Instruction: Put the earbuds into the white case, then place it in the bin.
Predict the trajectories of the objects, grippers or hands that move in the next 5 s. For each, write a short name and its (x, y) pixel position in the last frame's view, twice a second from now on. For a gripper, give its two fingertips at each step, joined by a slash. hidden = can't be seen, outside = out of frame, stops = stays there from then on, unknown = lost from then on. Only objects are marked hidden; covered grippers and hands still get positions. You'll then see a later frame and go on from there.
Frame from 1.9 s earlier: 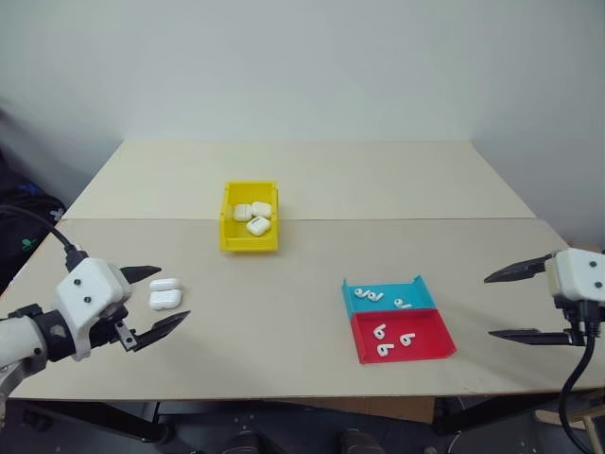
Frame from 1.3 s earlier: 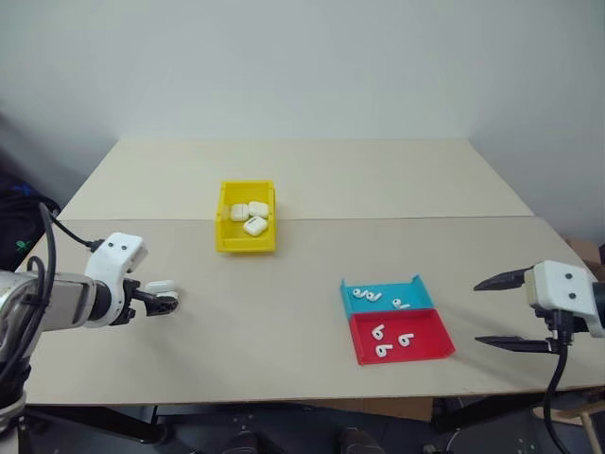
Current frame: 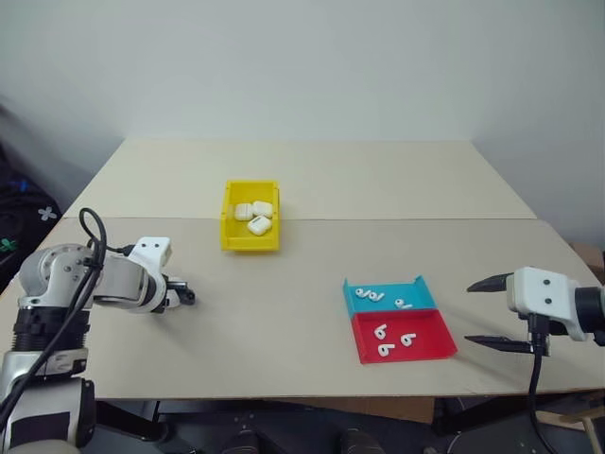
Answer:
white earbud case: (165, 293) (174, 283) (203, 247) (271, 249) (285, 279) (291, 292) (294, 296) (293, 298) stops
left gripper: (159, 292)/(194, 300) (163, 286)/(192, 292) (194, 248)/(223, 261) (264, 242)/(291, 269) (277, 269)/(303, 300) (284, 280)/(307, 314) (287, 282)/(310, 317) (286, 284)/(309, 319) stops
right gripper: (466, 290)/(464, 337) (466, 287)/(463, 334) (458, 274)/(456, 322) (428, 279)/(437, 328) (412, 302)/(426, 340) (405, 314)/(420, 346) (402, 322)/(414, 349) (402, 325)/(414, 349) (403, 328)/(414, 349) (404, 331)/(412, 347) (405, 334)/(409, 344)

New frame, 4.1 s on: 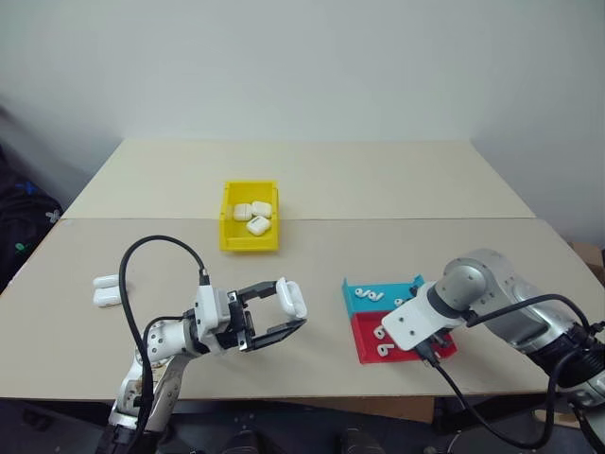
white earbud case: (292, 299) (293, 300) (294, 302) (298, 295) (301, 289) (314, 278) (325, 270) (328, 268) (329, 268) (320, 281) (305, 302)
white earbud: hidden hidden hidden hidden (394, 306) (394, 255) (381, 199) (347, 234) (336, 247) (325, 263) (308, 287)
left gripper: (285, 286)/(307, 320) (287, 287)/(308, 321) (288, 288)/(309, 323) (291, 282)/(313, 317) (294, 275)/(318, 312) (306, 262)/(332, 305) (316, 253)/(345, 303) (319, 252)/(349, 302) (320, 253)/(351, 302) (312, 266)/(340, 313) (298, 286)/(322, 330)
right gripper: (403, 328)/(414, 349) (404, 331)/(411, 346) (405, 334)/(409, 344) (398, 320)/(403, 331) (392, 305)/(397, 318) (389, 247)/(391, 263) (372, 190)/(373, 211) (339, 223)/(341, 246) (328, 236)/(331, 259) (344, 248)/(346, 266) (373, 263)/(373, 275)

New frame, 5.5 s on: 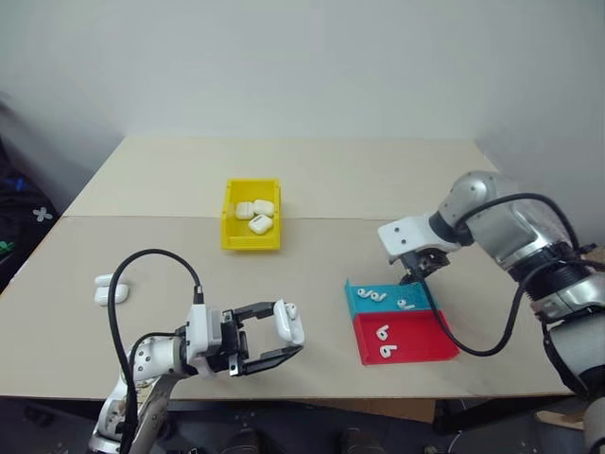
right gripper: (402, 278)/(400, 284) (404, 289)/(401, 296) (403, 295)/(400, 303) (401, 298)/(399, 306) (401, 298)/(399, 306) (401, 298)/(399, 307) (400, 297)/(399, 307) (400, 297)/(399, 307) (400, 297)/(399, 307) (399, 297)/(399, 307) (397, 290)/(397, 299)

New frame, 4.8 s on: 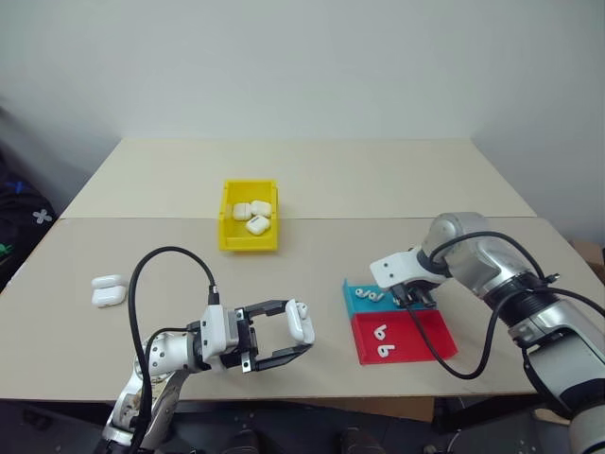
white earbud case: (300, 323) (300, 321) (307, 294) (338, 252) (351, 250) (355, 249) (354, 249) (353, 249) (354, 249) (359, 246) (364, 246)
white earbud: (302, 310) (302, 308) (309, 281) (341, 240) (353, 238) (358, 236) (357, 236) (356, 237) (357, 238) (362, 236) (369, 236)
white earbud: (399, 302) (396, 284) (398, 231) (437, 173) (394, 216) (372, 242) (367, 252) (364, 256) (363, 258) (369, 257) (373, 255)
left gripper: (296, 305)/(313, 345) (295, 304)/(313, 342) (301, 278)/(322, 317) (330, 239)/(358, 281) (341, 237)/(370, 281) (346, 236)/(375, 281) (346, 236)/(374, 280) (344, 237)/(373, 280) (346, 237)/(373, 279) (352, 234)/(375, 275) (356, 232)/(379, 271)
right gripper: (398, 297)/(398, 306) (395, 280)/(395, 288) (398, 224)/(394, 236) (425, 169)/(429, 184) (387, 209)/(387, 226) (367, 235)/(365, 253) (362, 244)/(359, 262) (359, 247)/(357, 266) (350, 239)/(349, 257) (335, 217)/(334, 227) (322, 214)/(321, 219)

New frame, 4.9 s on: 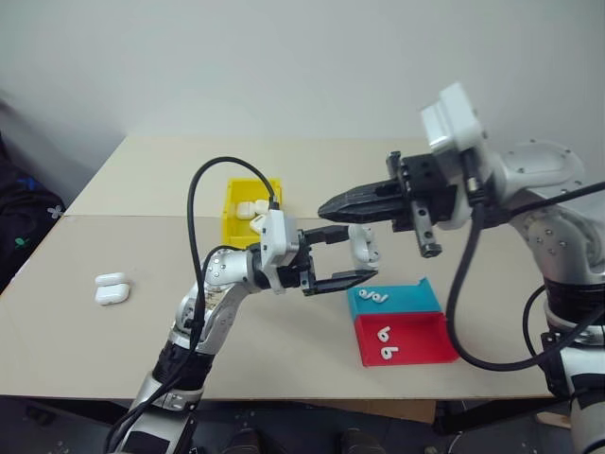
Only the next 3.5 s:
white earbud case: (364, 246) (365, 248) (313, 189) (258, 163) (261, 210) (261, 219) (262, 228) (262, 232)
left gripper: (356, 232)/(379, 271) (354, 232)/(377, 270) (301, 184)/(328, 203) (245, 166)/(273, 169) (245, 212)/(274, 218) (215, 235)/(243, 257) (186, 258)/(212, 296) (169, 269)/(196, 312)
right gripper: (319, 209)/(318, 215) (334, 233)/(334, 237) (370, 184)/(369, 189) (393, 158)/(392, 163) (377, 184)/(376, 187) (420, 235)/(419, 239) (463, 287)/(462, 291) (482, 308)/(481, 312)

